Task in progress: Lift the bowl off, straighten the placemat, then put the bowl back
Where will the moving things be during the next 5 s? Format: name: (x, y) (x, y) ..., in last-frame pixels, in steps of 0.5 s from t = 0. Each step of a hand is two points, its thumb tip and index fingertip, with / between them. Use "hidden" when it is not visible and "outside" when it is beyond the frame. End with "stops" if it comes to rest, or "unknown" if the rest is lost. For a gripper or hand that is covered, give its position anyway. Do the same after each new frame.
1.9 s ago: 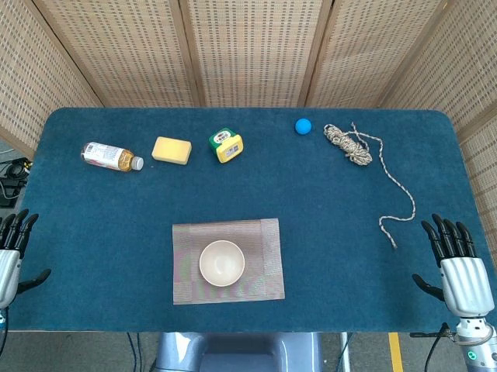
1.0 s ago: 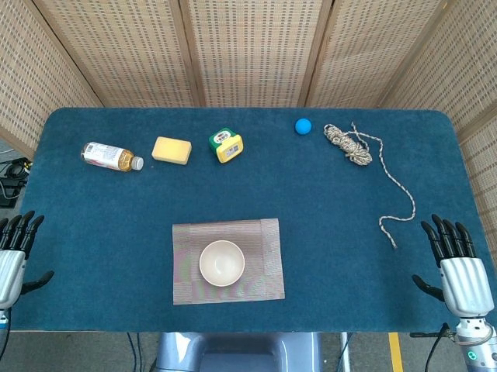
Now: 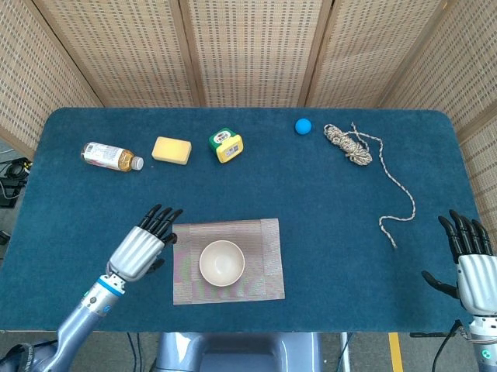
cream bowl: (222, 263) (222, 263) (222, 263) (227, 261) (221, 255) (165, 219) (114, 213) (108, 225) stops
left robot hand: (163, 260)/(175, 236) (186, 270)/(201, 247) (199, 274)/(214, 254) (209, 271)/(220, 258) (204, 265)/(214, 253) (148, 238)/(156, 219) (101, 236)/(105, 221) (95, 248)/(99, 235) (92, 250)/(97, 220) (93, 253)/(98, 214) (101, 264)/(104, 221)
right robot hand: (422, 272)/(439, 217) (430, 270)/(451, 215) (430, 270)/(452, 214) (432, 270)/(456, 214) (433, 270)/(457, 214) (429, 271)/(450, 215) (424, 274)/(443, 217) (422, 274)/(441, 218) (423, 273)/(442, 217) (425, 273)/(443, 217) (422, 274)/(438, 218)

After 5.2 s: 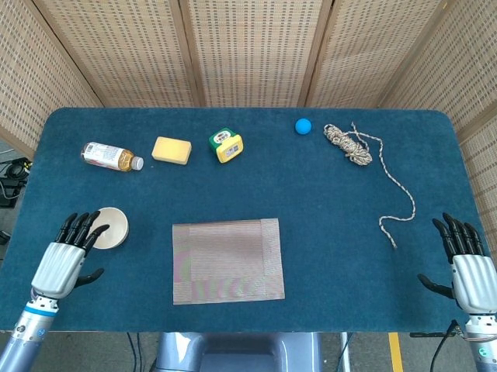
left robot hand: (103, 270)/(109, 226) (146, 285)/(160, 254) (170, 291)/(185, 269) (172, 298)/(188, 273) (176, 299)/(192, 275) (179, 298)/(194, 276) (182, 294)/(195, 274) (185, 289)/(198, 270) (184, 290)/(195, 269) (181, 286)/(193, 265) (175, 265)/(186, 245)
right robot hand: (419, 275)/(433, 219) (419, 275)/(435, 219) (423, 274)/(442, 218) stops

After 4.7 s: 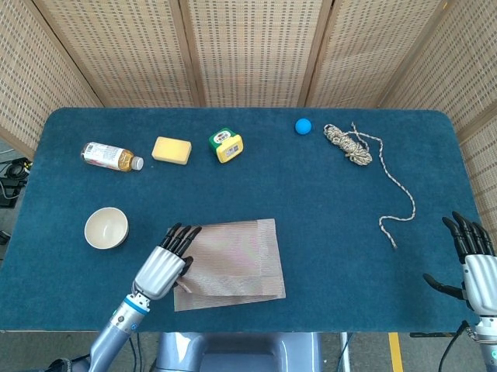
brown woven placemat: (226, 264) (223, 264) (213, 248) (202, 226) (198, 216) stops
left robot hand: (179, 282)/(191, 260) (173, 254)/(182, 235) (165, 224)/(169, 209) (155, 200)/(151, 174) (139, 198)/(132, 151) (108, 223)/(99, 169) (76, 255)/(66, 199) (63, 266)/(50, 210) (62, 266)/(50, 210) (63, 267)/(52, 211) (60, 265)/(46, 209)
right robot hand: (424, 274)/(443, 218) (425, 274)/(444, 217) (424, 272)/(442, 216) (423, 272)/(439, 216) (420, 273)/(435, 217) (415, 275)/(429, 219) (406, 280)/(415, 224) (359, 286)/(356, 230) (298, 287)/(286, 231) (268, 286)/(255, 232) (257, 282)/(249, 229)

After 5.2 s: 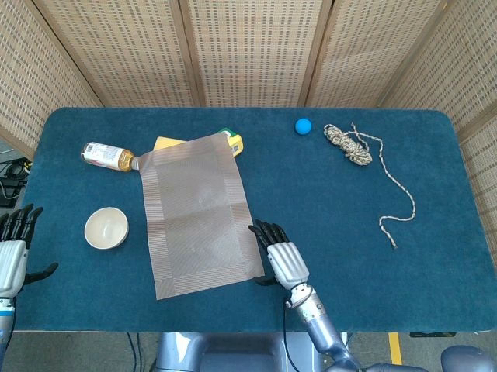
left robot hand: (57, 263)/(42, 208) (56, 262)/(37, 206) (58, 263)/(41, 207) (54, 262)/(35, 206) (50, 261)/(30, 204) (47, 260)/(25, 204) (47, 262)/(26, 205) (46, 261)/(23, 205) (49, 261)/(25, 205) stops
right robot hand: (254, 279)/(248, 226) (257, 275)/(255, 224) (264, 275)/(266, 225) (263, 277)/(263, 228) (263, 278)/(264, 228) (267, 279)/(266, 229) (260, 287)/(258, 237) (255, 284)/(254, 234) (254, 270)/(253, 227) (252, 265)/(250, 231) (251, 265)/(251, 254)

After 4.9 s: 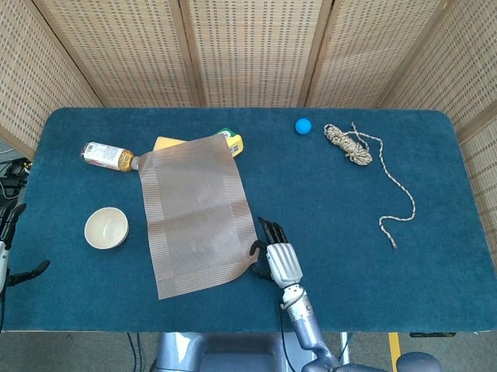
brown woven placemat: (197, 216) (197, 216) (205, 221) (229, 234) (263, 241) (287, 239) (292, 239) stops
left robot hand: (50, 261)/(26, 204) (51, 261)/(28, 204) (52, 262)/(29, 205) (53, 264)/(31, 206) (52, 263)/(30, 206) (52, 263)/(29, 206) (52, 262)/(30, 206) (55, 261)/(36, 204) (77, 251)/(68, 197) (135, 233)/(147, 192) (168, 233)/(186, 202)
right robot hand: (251, 265)/(251, 253) (252, 265)/(252, 257) (269, 264)/(268, 257) (303, 262)/(303, 255) (345, 253)/(344, 246) (369, 236)/(368, 229) (378, 228)/(381, 201) (391, 236)/(404, 186) (412, 249)/(440, 197) (423, 248)/(457, 196) (429, 246)/(466, 194)

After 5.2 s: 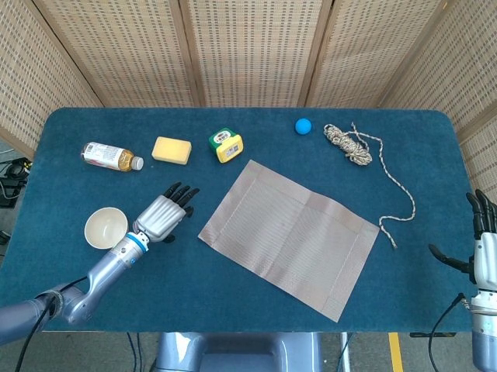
brown woven placemat: (291, 239) (291, 239) (291, 239) (291, 239) (288, 239) (276, 240) (269, 246) (267, 256) (268, 261) stops
left robot hand: (175, 238)/(192, 211) (189, 241)/(207, 215) (196, 241)/(215, 219) (201, 241)/(218, 223) (199, 240)/(213, 225) (188, 246)/(201, 232) (186, 271)/(201, 256) (191, 295)/(206, 283) (198, 308)/(213, 294) (201, 313)/(218, 300) (197, 308)/(219, 288)

